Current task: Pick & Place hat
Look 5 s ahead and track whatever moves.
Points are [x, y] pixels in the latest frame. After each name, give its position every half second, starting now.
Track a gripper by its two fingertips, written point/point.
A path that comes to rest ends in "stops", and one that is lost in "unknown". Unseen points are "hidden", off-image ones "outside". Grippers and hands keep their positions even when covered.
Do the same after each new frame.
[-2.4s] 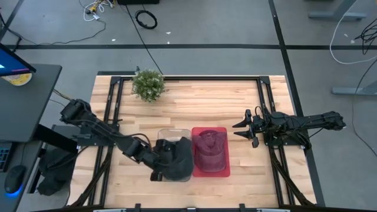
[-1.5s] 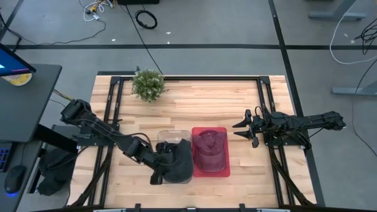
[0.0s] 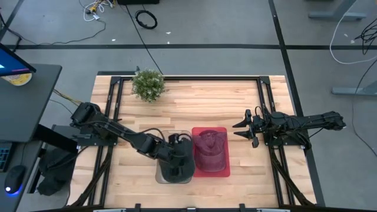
robot's left gripper: [188, 154]/[188, 161] [180, 156]/[181, 163] [180, 157]/[181, 164] [181, 157]/[182, 164] [182, 157]/[183, 163] [181, 147]/[183, 153] [179, 149]/[180, 157] [179, 146]/[180, 153] [165, 152]/[165, 160] [150, 132]/[151, 138] [155, 135]/[154, 142]

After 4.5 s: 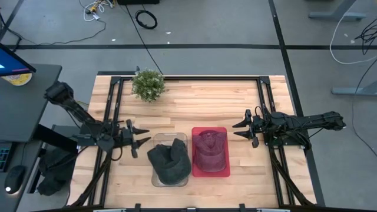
robot's left gripper: [150, 132]/[151, 138] [155, 135]/[154, 142] [157, 134]/[155, 141] [154, 132]/[152, 139] [148, 136]/[144, 143] [148, 128]/[146, 135] stops

